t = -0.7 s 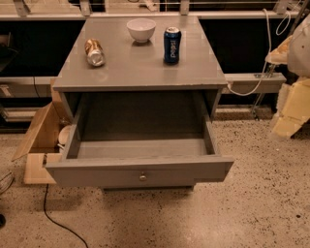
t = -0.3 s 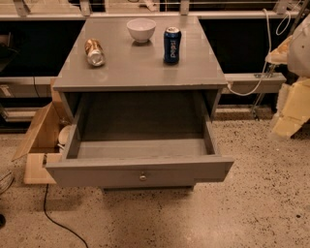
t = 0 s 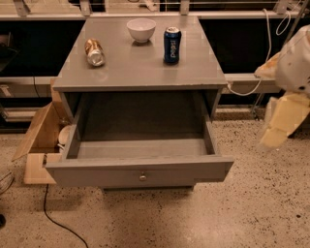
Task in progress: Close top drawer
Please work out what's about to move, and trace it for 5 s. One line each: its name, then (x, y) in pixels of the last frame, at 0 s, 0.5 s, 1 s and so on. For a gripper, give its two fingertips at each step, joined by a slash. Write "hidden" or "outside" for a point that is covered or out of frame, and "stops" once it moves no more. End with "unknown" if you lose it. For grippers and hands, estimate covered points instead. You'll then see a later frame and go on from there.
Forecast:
gray top drawer: (140, 139) (140, 139) (140, 139) (140, 139) (140, 139) (140, 139) (140, 139) (140, 139) (140, 139) (140, 135) (140, 131)
robot gripper with yellow fingers: (255, 74)/(262, 148) (230, 103)/(235, 171) (218, 118)/(225, 183) (211, 134)/(220, 190) (199, 168)/(205, 197) (196, 177)/(200, 194) (193, 187)/(195, 192) (193, 183)/(195, 187) (193, 179)/(195, 183) (193, 174)/(195, 178) (192, 166)/(194, 170)

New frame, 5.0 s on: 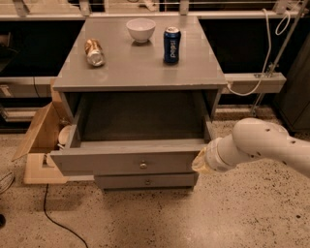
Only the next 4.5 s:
gray top drawer: (140, 131) (141, 127) (141, 125) (141, 123) (141, 121) (141, 117) (141, 113) (141, 110) (141, 107) (141, 107)
robot gripper with yellow fingers: (192, 166)/(194, 170) (190, 159)/(192, 163) (189, 154)/(191, 158) (188, 150)/(190, 154) (187, 145)/(189, 150) (186, 140)/(188, 144) (185, 132)/(186, 136) (183, 125)/(185, 129) (182, 121)/(183, 125) (182, 121)/(183, 125)

